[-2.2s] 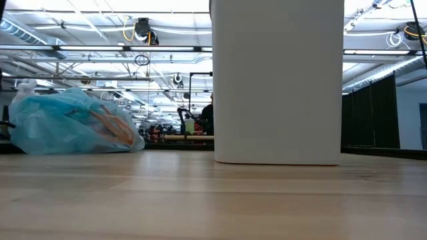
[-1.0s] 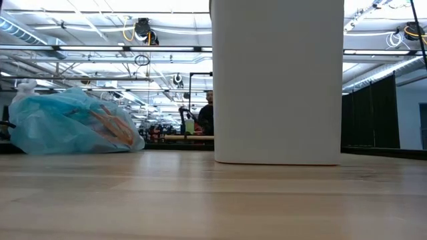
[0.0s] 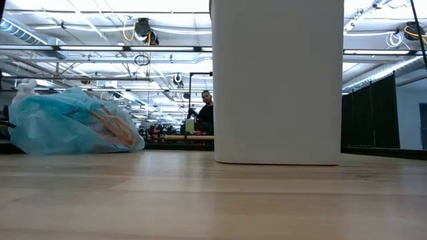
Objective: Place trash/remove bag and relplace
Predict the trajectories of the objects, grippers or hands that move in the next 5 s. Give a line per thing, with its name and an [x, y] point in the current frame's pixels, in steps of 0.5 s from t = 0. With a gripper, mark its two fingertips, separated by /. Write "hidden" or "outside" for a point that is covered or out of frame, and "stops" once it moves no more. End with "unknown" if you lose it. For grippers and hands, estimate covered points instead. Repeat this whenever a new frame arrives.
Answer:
empty teal bin liner: hidden [280, 3] [281, 5] [281, 3] [276, 1] hidden hidden hidden [294, 3] hidden hidden

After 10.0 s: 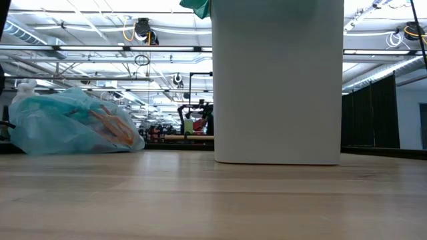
empty teal bin liner: [257, 7] [257, 7] [255, 7] [248, 7] [247, 8] [247, 8] [248, 8] [250, 7] [253, 8] [255, 8] [258, 8]
robot's right gripper: outside outside [285, 16]/[285, 16] [285, 11]/[285, 12] outside outside outside outside outside outside outside

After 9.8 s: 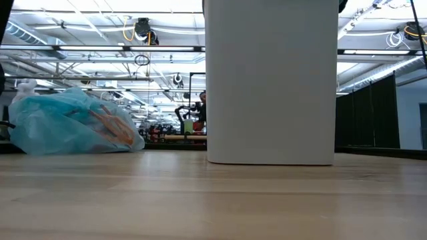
empty teal bin liner: hidden hidden hidden hidden hidden hidden [264, 5] [262, 7] [262, 11] [265, 14] [265, 13]
robot's left gripper: outside outside outside outside outside outside outside [198, 6]/[198, 6] [198, 20]/[198, 20] [200, 36]/[200, 36] [201, 22]/[201, 22]
robot's right gripper: outside outside outside outside outside [291, 1]/[291, 1] [303, 4]/[303, 4] [310, 11]/[310, 11] [312, 31]/[312, 31] [310, 31]/[310, 31] [311, 9]/[311, 9]

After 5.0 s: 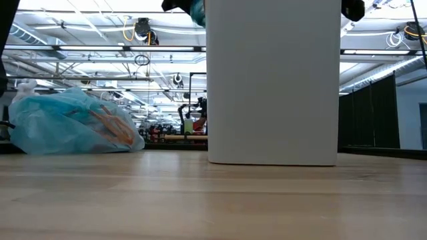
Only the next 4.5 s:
robot's left gripper: [201, 22]/[201, 22] [198, 17]/[198, 17] outside [203, 25]/[203, 25] [205, 29]/[205, 29] [205, 27]/[205, 27] [205, 26]/[205, 26] [205, 26]/[205, 26] [205, 26]/[205, 26] [197, 3]/[197, 3]
robot's right gripper: [311, 9]/[311, 9] [313, 1]/[314, 7] outside [279, 19]/[279, 19] [287, 34]/[287, 34] [281, 11]/[281, 11] outside [250, 18]/[250, 18] [258, 33]/[258, 33] [258, 34]/[258, 34]

